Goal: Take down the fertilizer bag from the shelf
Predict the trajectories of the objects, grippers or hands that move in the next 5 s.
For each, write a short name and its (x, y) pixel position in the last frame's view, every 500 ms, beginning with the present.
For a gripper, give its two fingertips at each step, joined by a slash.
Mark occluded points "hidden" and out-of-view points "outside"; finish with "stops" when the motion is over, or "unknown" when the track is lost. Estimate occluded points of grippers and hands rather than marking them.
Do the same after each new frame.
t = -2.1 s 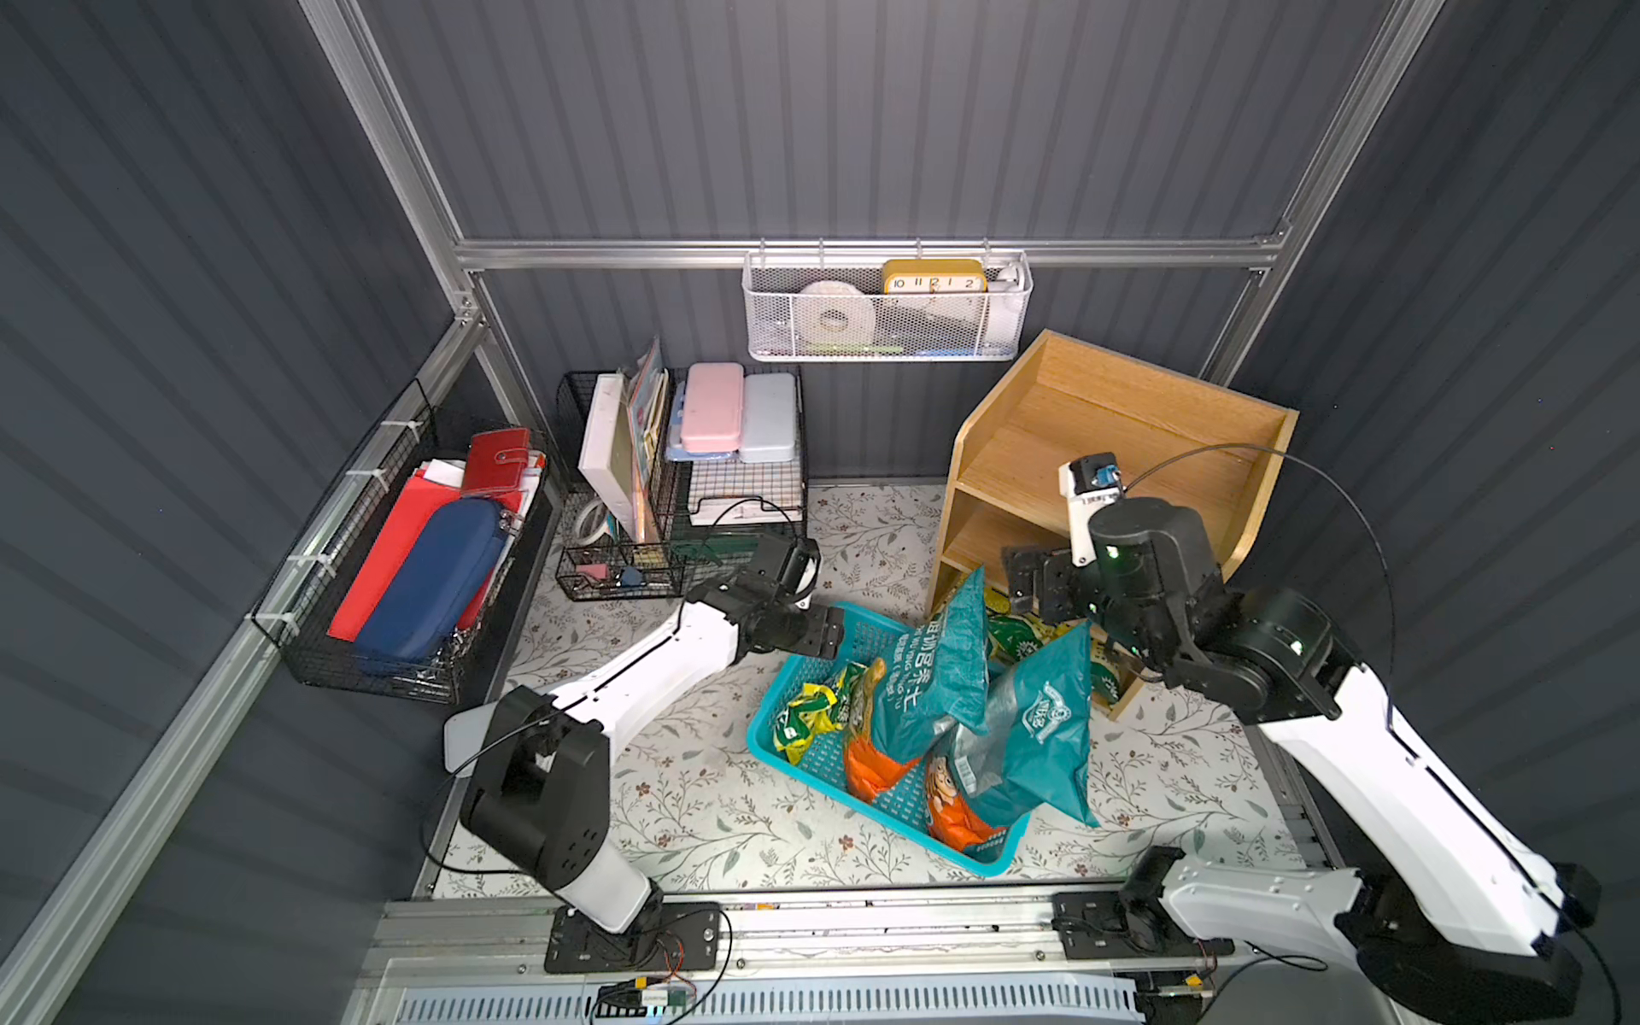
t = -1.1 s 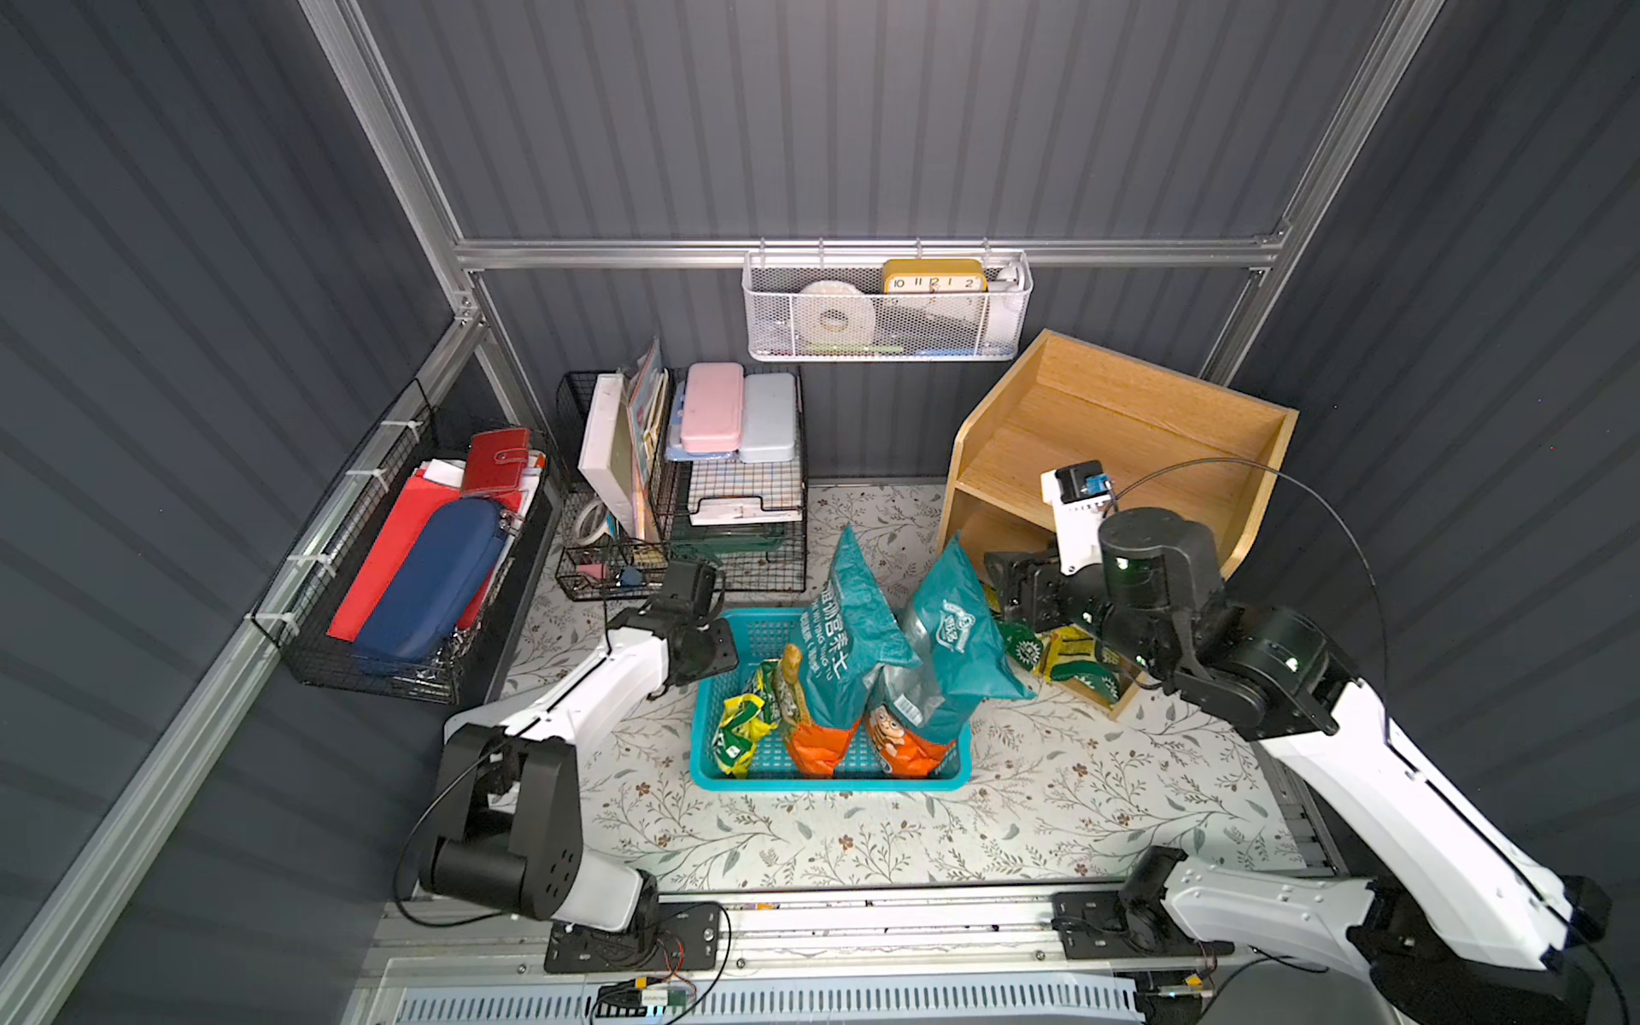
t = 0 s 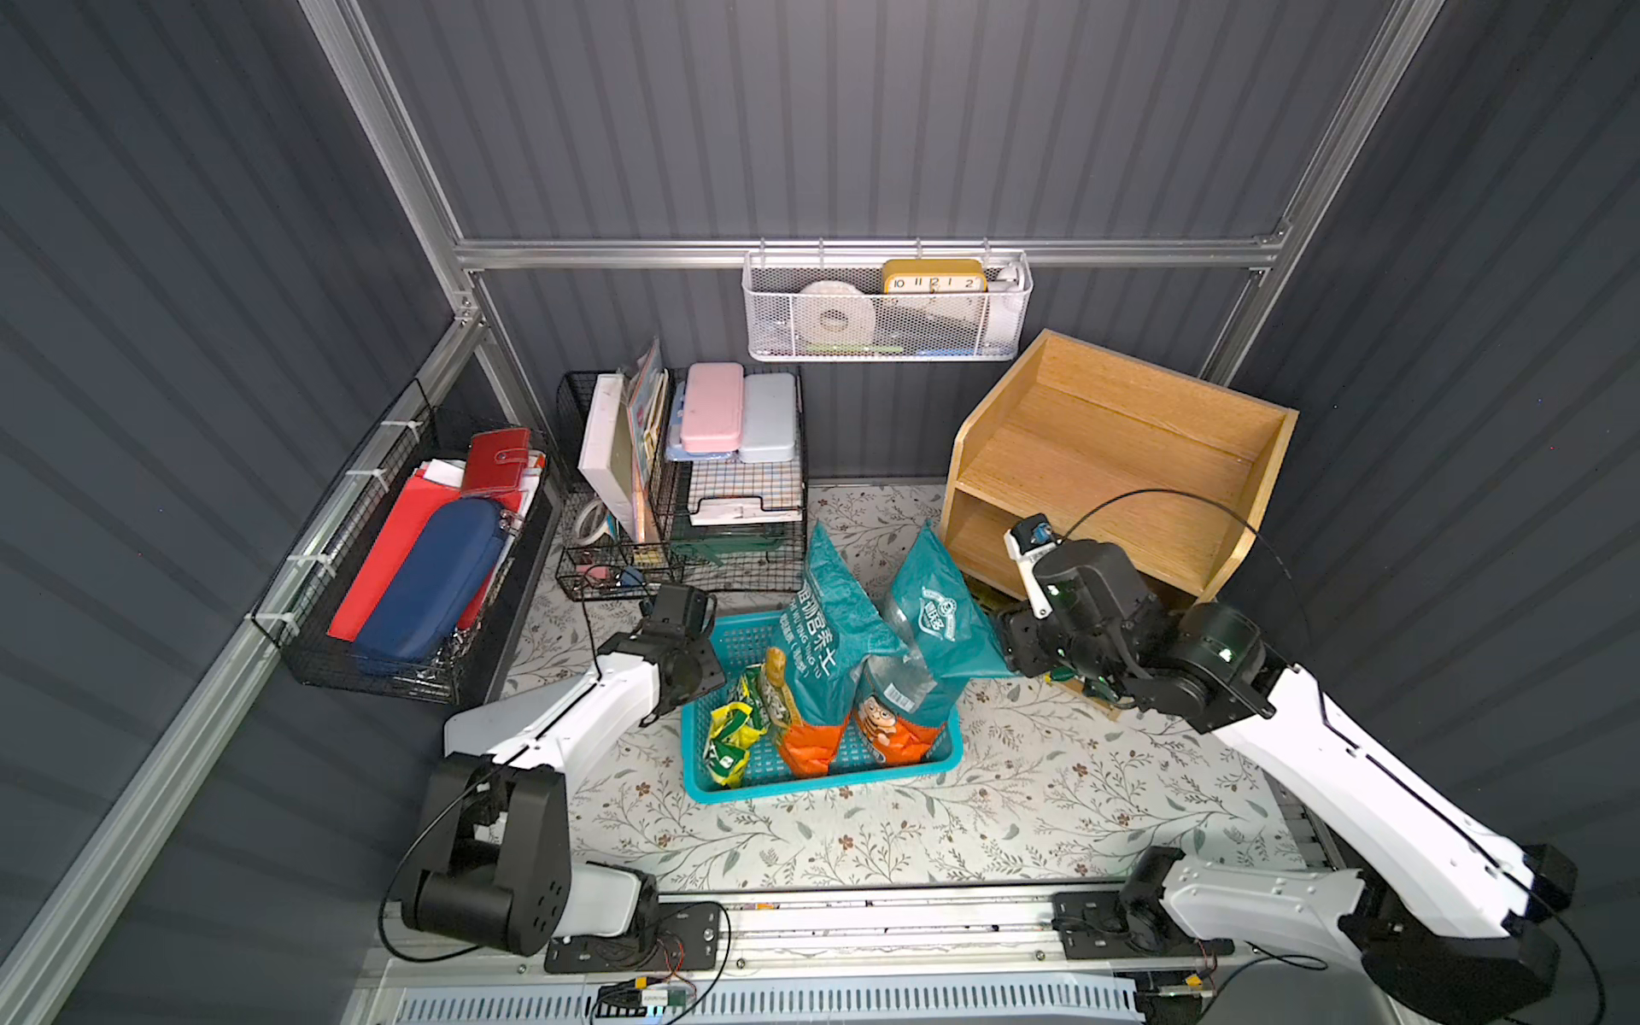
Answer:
teal plastic basket: (820, 702) (790, 682) stops
teal and orange bag with white lettering: (825, 653) (789, 623) stops
teal, silver and orange bag: (922, 648) (884, 598) (874, 584) stops
left gripper: (712, 674)/(702, 687) (680, 680)/(670, 691) (658, 625)/(640, 642) (662, 596)/(637, 618) (682, 598)/(656, 623) (698, 601)/(670, 629) (687, 609)/(661, 637) (682, 613)/(657, 641) stops
right gripper: (1002, 630)/(1017, 666) (992, 649)/(1009, 684) (974, 682)/(994, 713) (969, 687)/(987, 712) (985, 668)/(998, 686) (995, 652)/(1003, 664) (961, 656)/(973, 667) (953, 675)/(966, 685) (798, 721)/(811, 731) (748, 731)/(763, 743) (745, 724)/(765, 741)

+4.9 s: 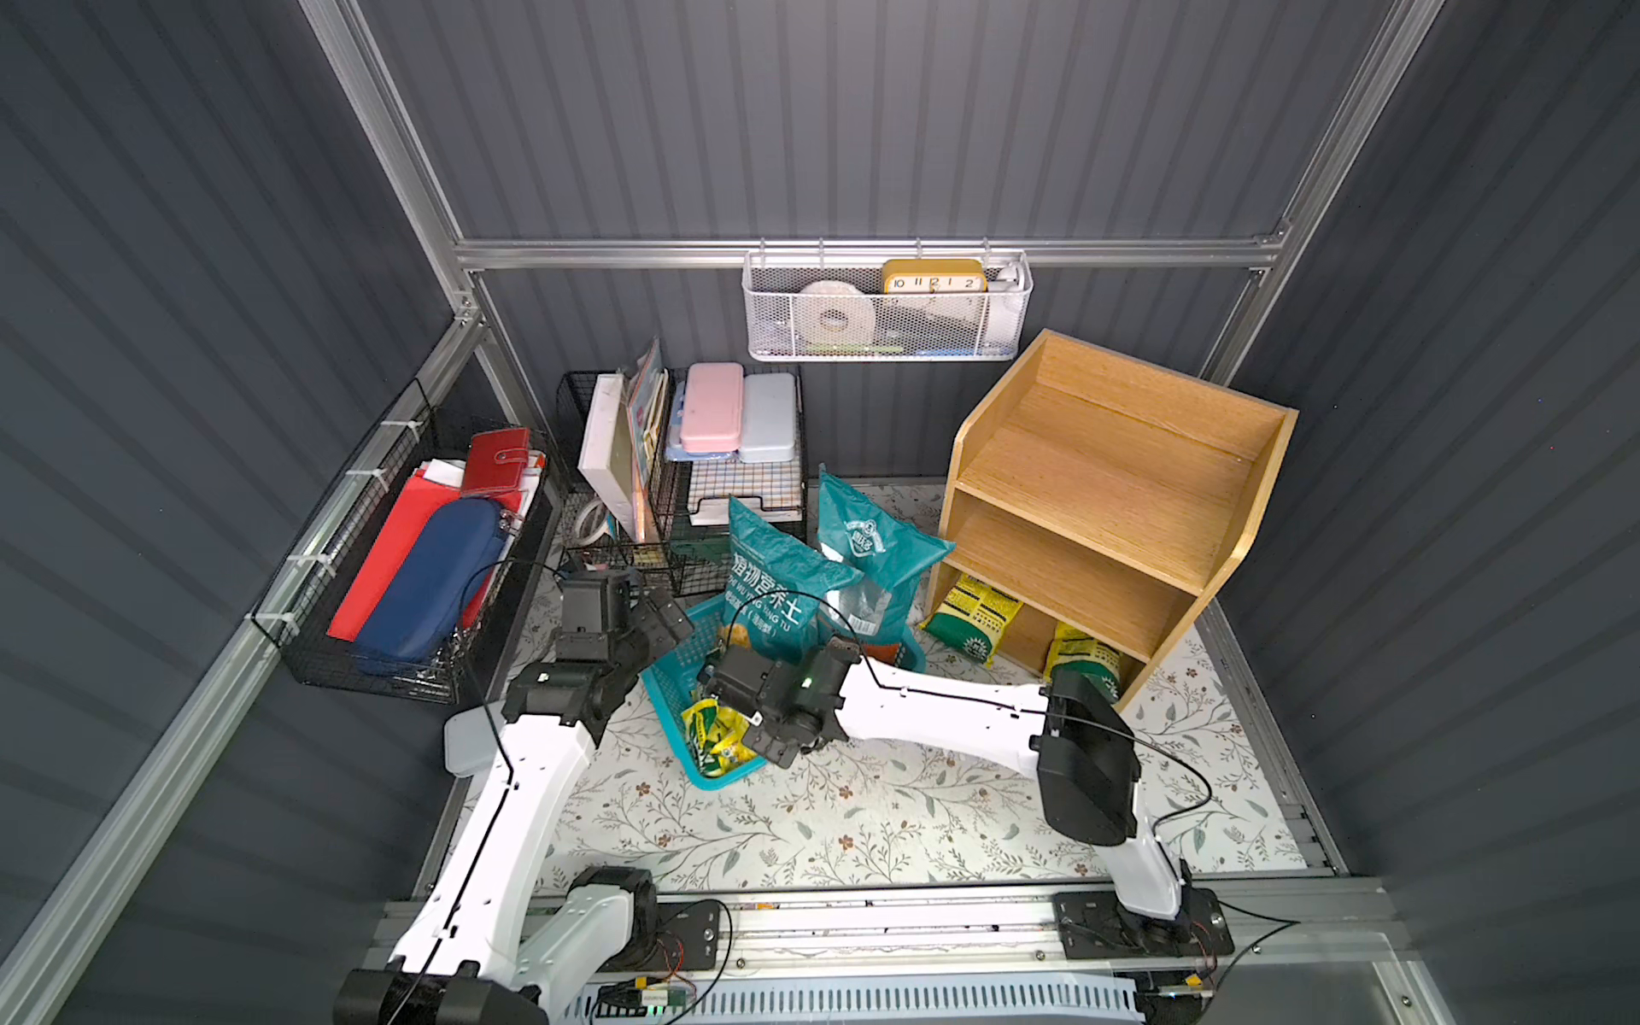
yellow-green fertilizer bag: (971, 615) (971, 615) (971, 615) (971, 615) (971, 615) (971, 615) (979, 603) (899, 604) (740, 631) (723, 644) (707, 658)
left gripper: (689, 623)/(664, 648) (694, 628)/(669, 651) (715, 628)/(684, 653) (698, 618)/(671, 644) (691, 607)/(665, 635) (687, 601)/(662, 629) (687, 600)/(661, 628) (673, 599)/(648, 625) (646, 599)/(623, 622) (649, 606)/(625, 630) (652, 613)/(627, 638)
right gripper: (743, 728)/(761, 743) (761, 700)/(787, 728) (933, 697)/(956, 720) (947, 681)/(972, 706) (955, 659)/(973, 682) (971, 648)/(984, 662) (989, 637)/(1000, 648) (917, 637)/(927, 649) (763, 652)/(773, 662) (744, 656)/(758, 669) (726, 661)/(742, 675)

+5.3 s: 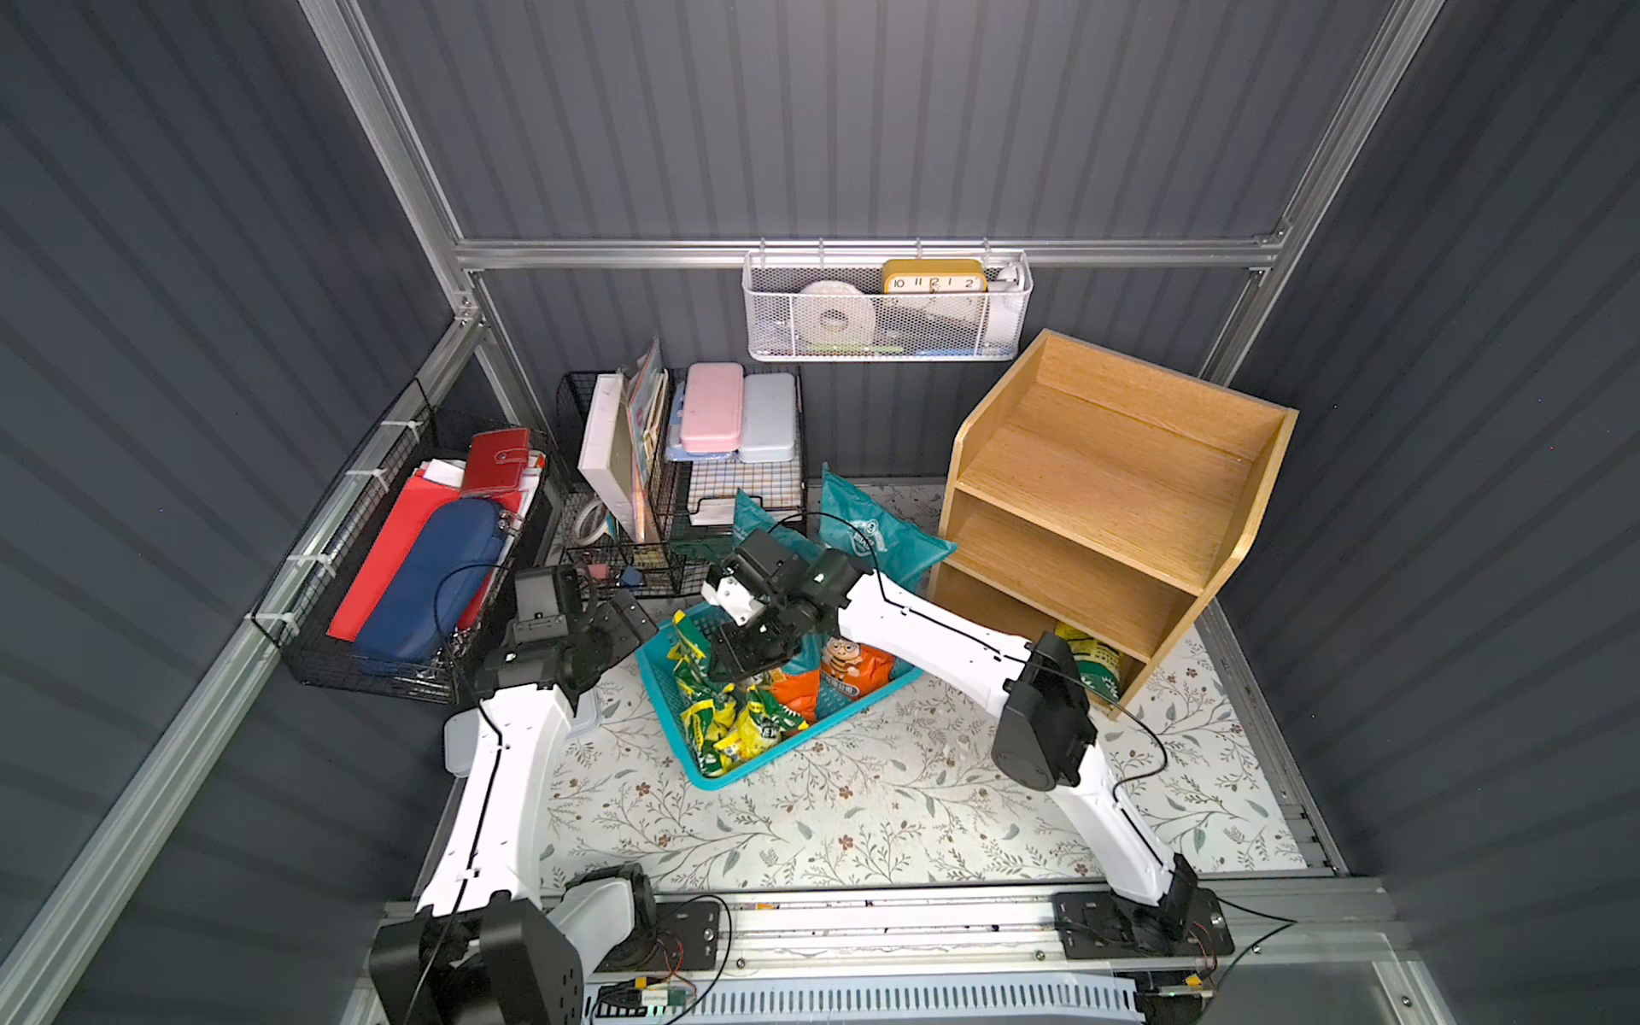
yellow-green fertilizer bag: (1084, 666) hidden hidden hidden hidden hidden (1010, 681) (915, 670) (795, 658) (728, 692) (734, 730)
left gripper: (653, 618)/(628, 643) (656, 610)/(630, 636) (664, 587)/(638, 615) (669, 588)/(643, 616) (671, 589)/(646, 618) (671, 589)/(646, 618) (671, 589)/(646, 618) (671, 589)/(646, 618) (668, 597)/(643, 624) (662, 608)/(637, 634) (659, 610)/(634, 635)
right gripper: (715, 664)/(733, 679) (822, 633)/(843, 657) (976, 697)/(999, 722) (994, 690)/(1016, 712) (1031, 683)/(1042, 700) (1036, 679)/(1041, 693) (1004, 677)/(1012, 690) (923, 652)/(932, 665) (804, 631)/(812, 644) (731, 657)/(739, 669) (726, 692)/(736, 703)

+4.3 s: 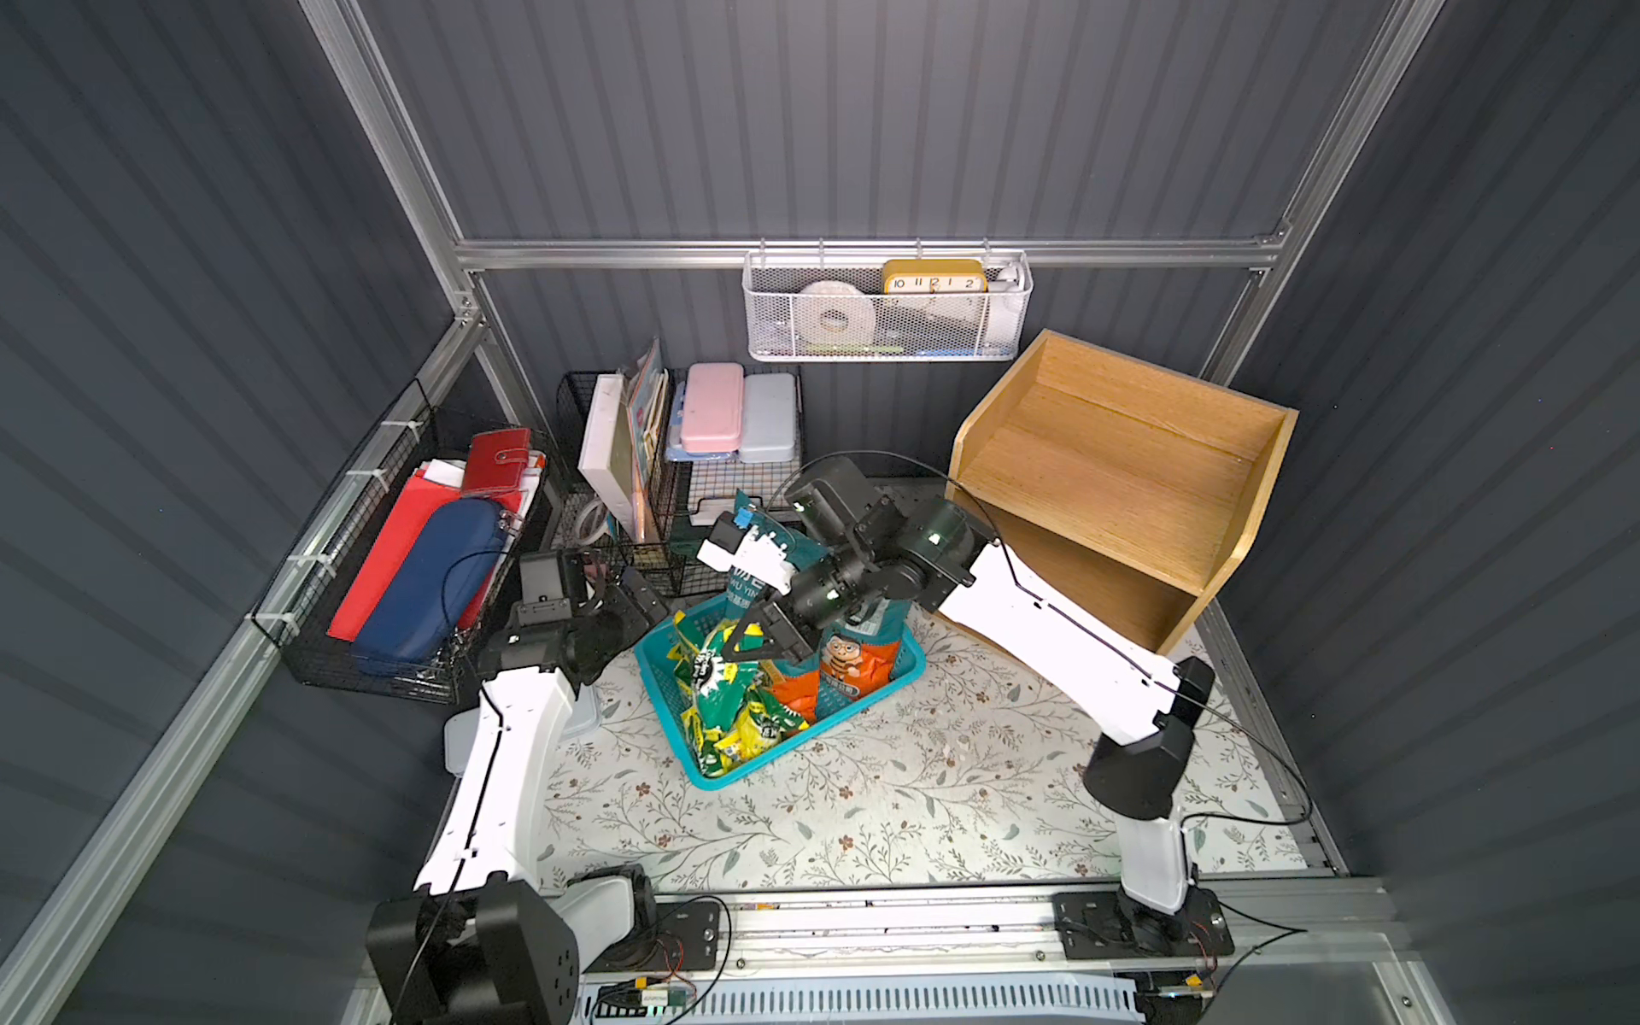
yellow-green fertilizer bag: (725, 676) (732, 715) (732, 712) (729, 693) (730, 703) stops
wooden shelf: (1110, 515) (1110, 515) (1110, 515) (1110, 515) (1110, 515) (1110, 515) (1110, 515) (1110, 515) (1108, 508) (1092, 489) (1095, 477)
left gripper: (664, 607)/(638, 633) (661, 609)/(635, 635) (657, 610)/(632, 635) (656, 610)/(630, 635) (656, 610)/(630, 635) (650, 612)/(626, 635) (664, 617)/(644, 643) (674, 635)/(669, 661) (675, 631)/(670, 657) (681, 623)/(676, 648) (691, 610)/(686, 635)
right gripper: (733, 643)/(741, 656) (728, 678)/(737, 690) (734, 671)/(749, 687) (729, 670)/(750, 689) (707, 714)/(727, 732) (741, 690)/(764, 710) (909, 654)/(926, 686) (1077, 655)/(1074, 697) (1136, 630)/(1124, 666) (1116, 586)/(1106, 622) (1099, 567)/(1089, 606)

